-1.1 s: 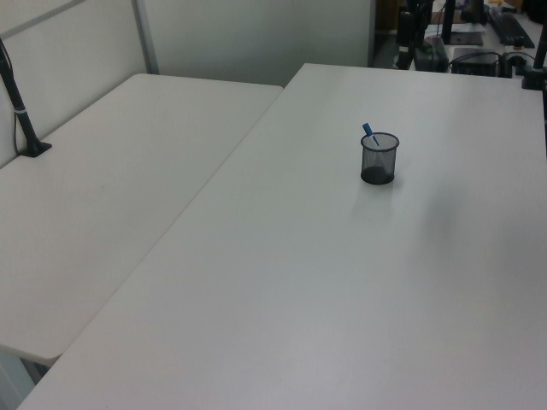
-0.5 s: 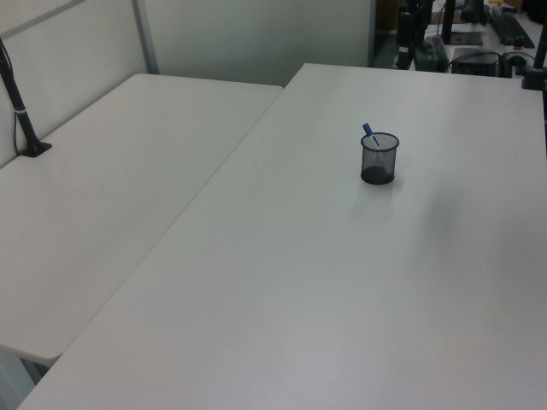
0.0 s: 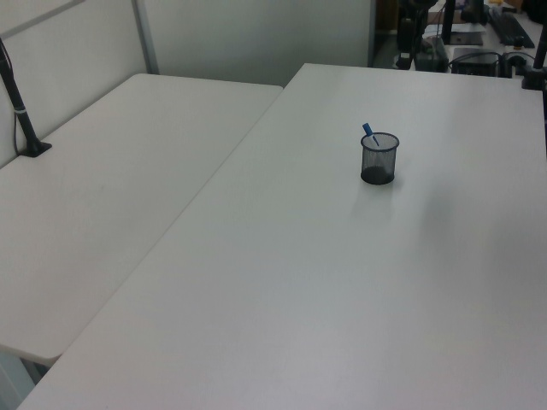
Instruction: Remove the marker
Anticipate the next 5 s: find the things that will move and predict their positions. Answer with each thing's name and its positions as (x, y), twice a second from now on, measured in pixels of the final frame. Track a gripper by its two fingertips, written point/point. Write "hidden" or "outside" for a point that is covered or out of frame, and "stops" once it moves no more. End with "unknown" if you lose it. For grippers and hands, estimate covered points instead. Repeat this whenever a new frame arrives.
blue and white marker: (378, 149) (378, 149) (378, 149) (378, 149) (378, 149) (381, 144) (388, 110) (397, 110) (382, 186) (371, 213) (368, 218)
gripper: (415, 53)/(406, 68) (385, 87)/(382, 105) (379, 101)/(371, 120) (382, 113)/(370, 130) (373, 120)/(363, 132) (368, 126)/(365, 129) (374, 86)/(371, 89) (380, 90)/(377, 93) (361, 172)/(359, 175) (350, 191)/(345, 198) (353, 164)/(339, 182)

